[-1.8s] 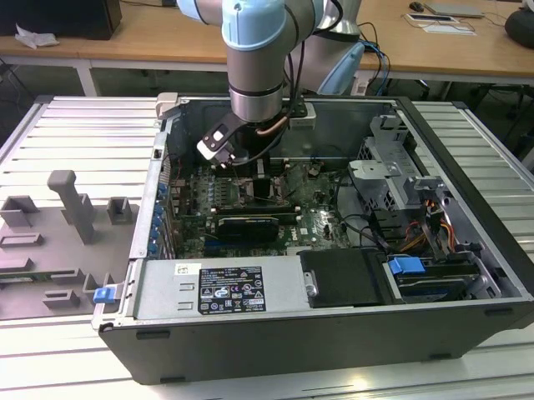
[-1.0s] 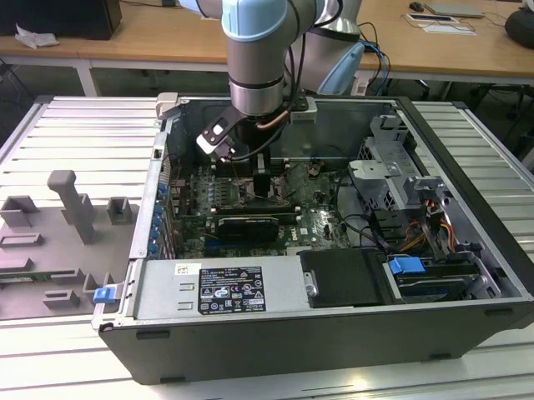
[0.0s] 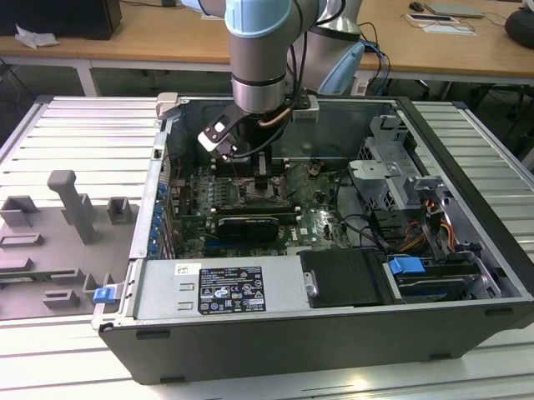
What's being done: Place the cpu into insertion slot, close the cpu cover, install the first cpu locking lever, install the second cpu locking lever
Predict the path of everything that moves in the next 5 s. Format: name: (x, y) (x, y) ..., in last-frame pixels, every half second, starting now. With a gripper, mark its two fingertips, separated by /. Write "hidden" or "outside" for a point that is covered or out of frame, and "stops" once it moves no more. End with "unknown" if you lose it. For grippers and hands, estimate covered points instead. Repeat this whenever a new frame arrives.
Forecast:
gripper: (261, 188)/(261, 187) (262, 187)/(261, 186) (262, 185)/(262, 185) (262, 183)/(262, 182) (264, 178)/(264, 178) (272, 174)/(272, 174) (273, 172)/(273, 172) (273, 169)/(273, 169) (276, 168)/(276, 168) (284, 167)/(284, 167) (291, 167)/(291, 167)

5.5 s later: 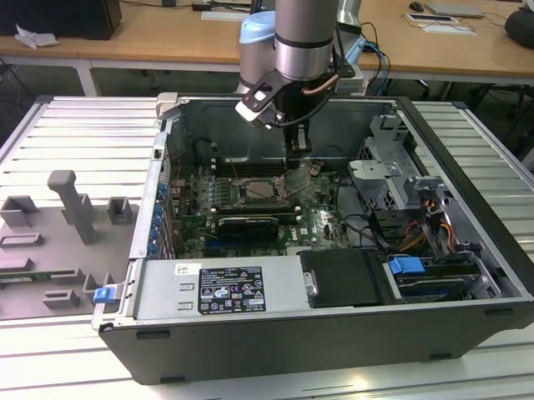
gripper: (292, 168)/(292, 168) (293, 168)/(293, 168) (296, 168)/(296, 168) (301, 168)/(301, 168) (305, 168)/(305, 168) (310, 168)/(310, 168) (314, 169)/(314, 169) (317, 170)/(317, 170) (319, 173)/(319, 172) (314, 174)/(314, 174) (312, 174)/(312, 174)

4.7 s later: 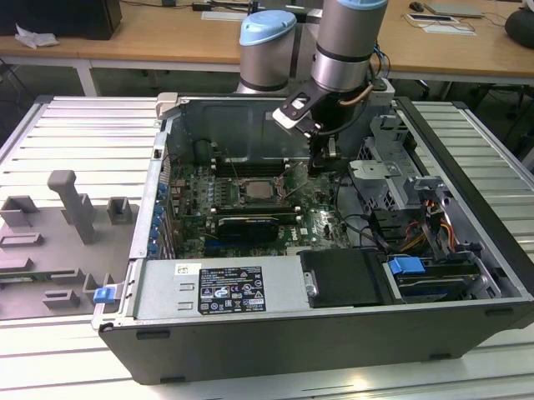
metal cpu socket cover: (294, 180) (292, 179) (291, 178) (289, 178) (287, 177) (286, 177) (285, 177) stops
gripper: (313, 174)/(313, 174) (311, 174)/(311, 174) (309, 174)/(309, 174) (307, 174)/(307, 174) (305, 174)/(305, 174) (303, 174)/(303, 174) (302, 174)/(302, 174) (301, 174)/(300, 174) (299, 174)/(299, 174) stops

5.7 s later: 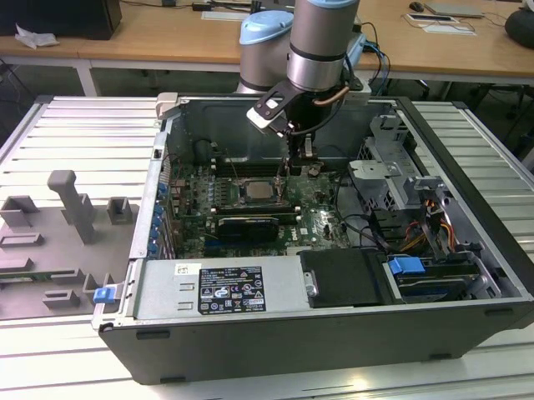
metal cpu socket cover: (279, 177) (279, 177) (278, 177) (277, 177) (270, 182) (260, 190) stops
gripper: (294, 174)/(294, 174) (292, 174)/(292, 174) (291, 174)/(290, 174) (289, 174)/(289, 174) (287, 174)/(287, 174) (285, 174)/(285, 174) (281, 175)/(280, 175) (274, 178)/(274, 178) (270, 182)/(270, 181) (267, 183)/(267, 183) (261, 184)/(261, 183)

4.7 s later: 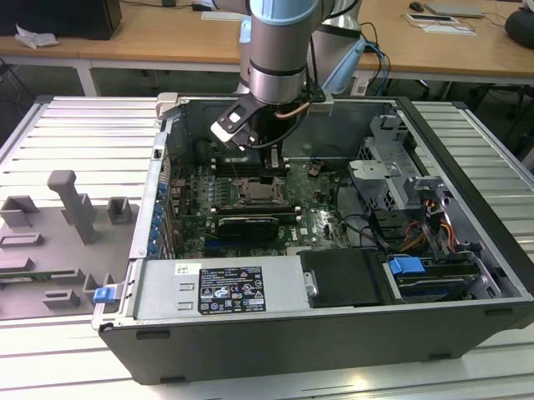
gripper: (265, 183)/(265, 183) (260, 184)/(260, 184) (258, 184)/(258, 184) (255, 187)/(255, 186) (253, 189)/(253, 189) (253, 191)/(253, 191) (255, 193)/(255, 192) (257, 191)/(256, 191) (259, 188)/(259, 188) (261, 188)/(261, 188) (263, 188)/(263, 188)

